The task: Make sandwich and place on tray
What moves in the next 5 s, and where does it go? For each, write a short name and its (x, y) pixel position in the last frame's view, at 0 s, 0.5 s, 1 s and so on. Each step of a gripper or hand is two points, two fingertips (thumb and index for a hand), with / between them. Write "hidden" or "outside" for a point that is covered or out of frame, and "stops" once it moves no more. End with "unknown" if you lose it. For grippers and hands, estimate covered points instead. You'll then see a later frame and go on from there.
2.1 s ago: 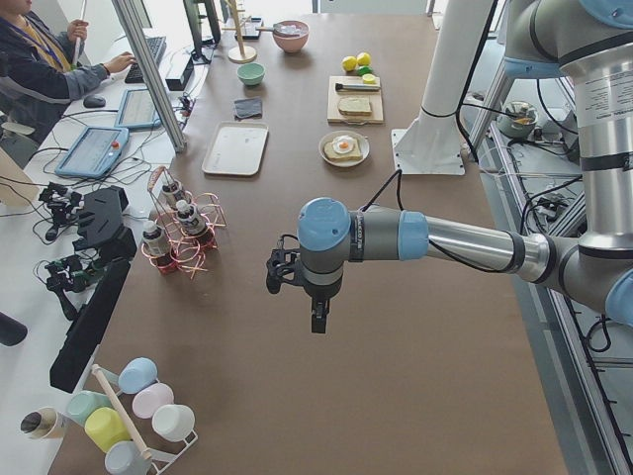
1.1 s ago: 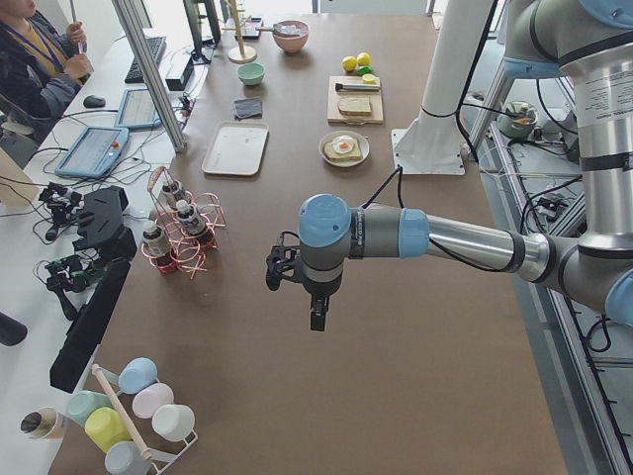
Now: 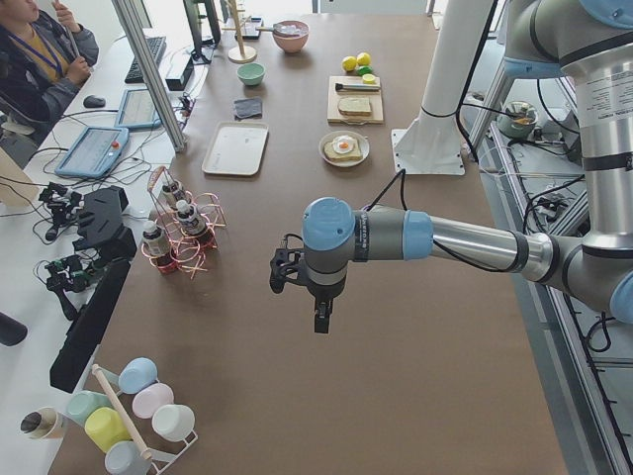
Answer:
hand on the left: (80, 58)/(87, 62) (64, 49)/(69, 49) (47, 39)/(51, 36) (31, 30)/(33, 23) (16, 27)/(18, 19) (13, 27)/(16, 18) (14, 27)/(16, 18) (13, 26)/(15, 17) (32, 35)/(35, 29) (56, 46)/(61, 45) (78, 57)/(86, 59)
hand on the right: (55, 9)/(58, 3) (59, 12)/(62, 7) (63, 15)/(65, 11) (67, 19)/(68, 15) (66, 20)/(67, 16) (66, 21)/(67, 17) stops
robot's right gripper: (334, 4)/outside (334, 5)/outside (333, 7)/(331, 0) (329, 17)/(328, 10) (326, 39)/(327, 33) (336, 66)/(338, 61) (345, 91)/(346, 86) (347, 100)/(349, 94) (347, 106)/(348, 99) (347, 108)/(348, 103) (348, 107)/(348, 105)

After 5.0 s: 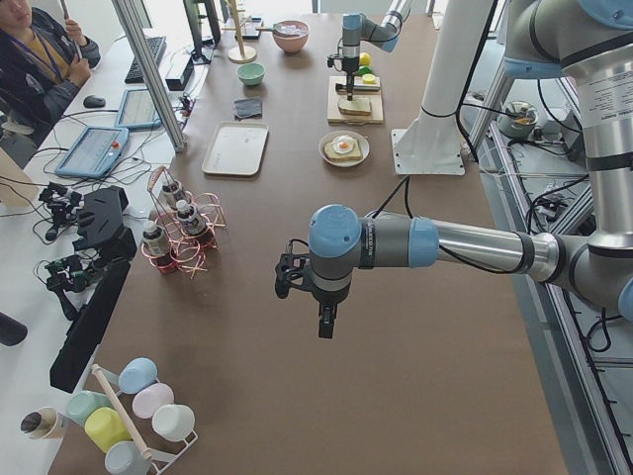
plain bread slice: (354, 106) (350, 102) (346, 97) (346, 110) (348, 125) (349, 140) (347, 142) (344, 144) stops
hand on the right: (66, 25)/(67, 21) (68, 32)/(70, 33) (69, 39)/(73, 45) (69, 42)/(73, 49) (69, 45)/(74, 53) (69, 48)/(74, 56) stops
robot's left gripper: (326, 331)/(330, 295) (326, 332)/(330, 295) (326, 331)/(330, 295) (326, 331)/(330, 295) (325, 330)/(329, 294) (323, 330)/(328, 293) (325, 331)/(330, 294) (331, 334)/(335, 297) (332, 334)/(336, 298) (327, 310)/(330, 276) (327, 256)/(328, 226)
robot's right gripper: (348, 107)/(348, 105) (346, 104)/(346, 103) (341, 95)/(341, 95) (339, 113)/(339, 113) (341, 134)/(341, 134) (340, 140)/(340, 140) (338, 144)/(338, 143) (334, 144)/(334, 144) (333, 145)/(332, 143) (332, 139)/(331, 134) (321, 115)/(323, 109)

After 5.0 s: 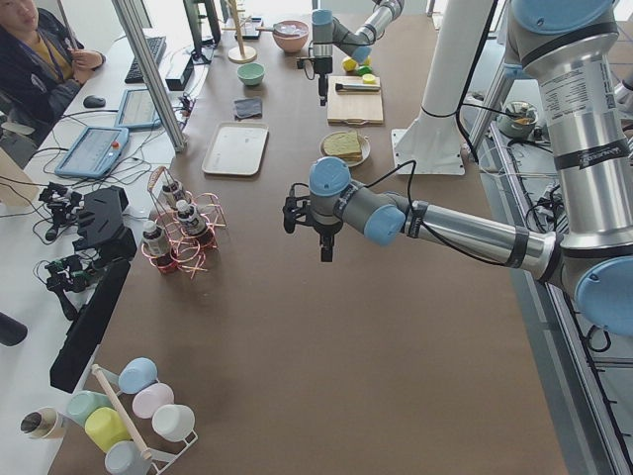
plain bread slice: (342, 144) (342, 144) hidden (342, 144) (342, 144) (342, 144) (342, 144) (342, 144) (337, 143) (317, 140) (286, 136)
round plate with egg toast: (344, 148) (344, 148) (344, 148) (344, 148) (344, 148) (344, 148) (344, 148) (344, 148) (338, 147) (318, 144) (288, 139)
robot's left gripper: (326, 259)/(327, 230) (337, 215)/(337, 188) (352, 184)/(351, 162) (356, 174)/(354, 153) (355, 174)/(354, 155) (352, 175)/(351, 159) (349, 173)/(348, 160) (346, 171)/(346, 166) (343, 166)/(343, 166) (329, 161)/(329, 160) (294, 154)/(294, 154)
robot's right gripper: (322, 116)/(324, 111) (319, 91)/(320, 86) (320, 70)/(320, 64) (326, 55)/(324, 48) (332, 48)/(330, 42) stops

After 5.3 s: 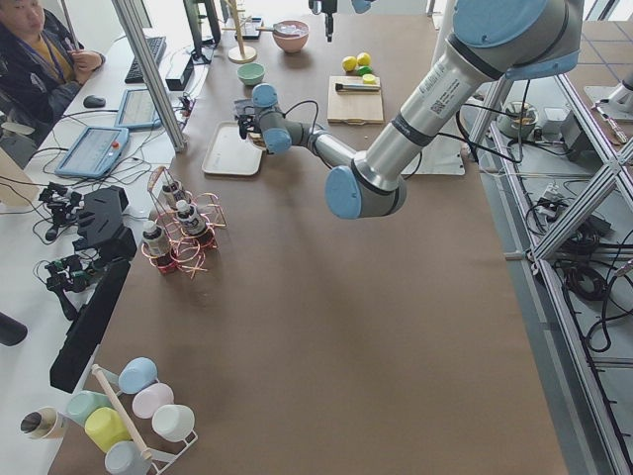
plain bread slice: (269, 134) (242, 136) (233, 139) stops
round plate with egg toast: (272, 137) (245, 139) (236, 142) stops
robot's left gripper: (272, 153)/(272, 152) (245, 155)/(245, 154) (239, 156)/(239, 156) (235, 159)/(235, 158) (237, 162)/(236, 161) (236, 168)/(235, 162) (235, 167)/(234, 161) (254, 170)/(253, 162) (276, 193)/(279, 174) (280, 243)/(291, 219) (280, 303)/(295, 276)
robot's right gripper: (330, 46)/(329, 39) (330, 46)/(329, 40) (330, 46)/(329, 40) (330, 48)/(329, 41) (330, 48)/(328, 41) (330, 48)/(328, 42) (329, 49)/(327, 43) (325, 46)/(324, 39) (323, 33)/(321, 24) (328, 21)/(325, 12) (335, 20)/(331, 10)

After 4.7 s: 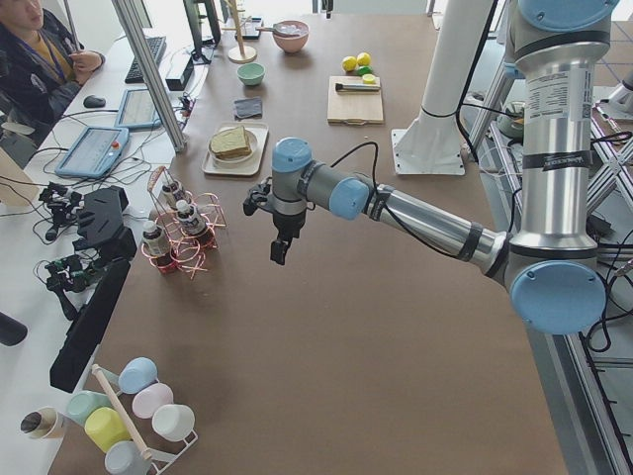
hand on the left: (78, 66)/(87, 68) (78, 66)/(87, 68) (78, 66)/(87, 68) (78, 66)/(87, 68) (76, 66)/(85, 68) (73, 65)/(82, 67) (69, 65)/(79, 66) (65, 64)/(75, 65) (65, 64)/(75, 65) (66, 65)/(76, 66) (69, 68)/(78, 68)
hand on the right: (70, 54)/(74, 59) (70, 54)/(74, 59) (69, 54)/(74, 59) (70, 53)/(74, 59) (70, 53)/(73, 58) (67, 52)/(70, 57) (64, 51)/(64, 56) (60, 51)/(59, 55) (59, 51)/(57, 55) (61, 52)/(58, 56) (65, 56)/(61, 60)
robot's left gripper: (281, 265)/(295, 241) (273, 314)/(287, 286) (276, 337)/(286, 303) (299, 336)/(306, 301) (305, 336)/(312, 300) (307, 335)/(314, 300) (311, 345)/(316, 309) (306, 344)/(311, 307) (305, 342)/(311, 306) (306, 345)/(311, 308) (315, 352)/(318, 314)

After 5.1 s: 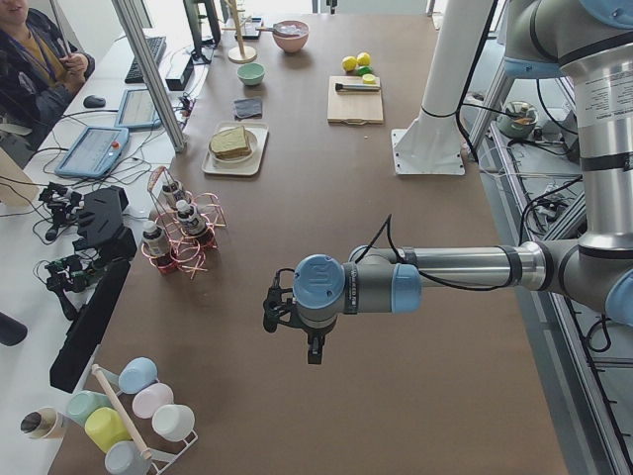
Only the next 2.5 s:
hand on the left: (70, 69)/(79, 68) (63, 84)/(72, 85) (55, 99)/(64, 101) (57, 102)/(66, 104) stops
hand on the right: (66, 56)/(61, 60) (91, 56)/(92, 56) (115, 55)/(123, 51) (122, 55)/(130, 51) stops
robot's left gripper: (316, 353)/(319, 315) (318, 361)/(321, 323) (319, 364)/(321, 325) (321, 373)/(322, 334) (323, 382)/(323, 342) (312, 376)/(313, 336)

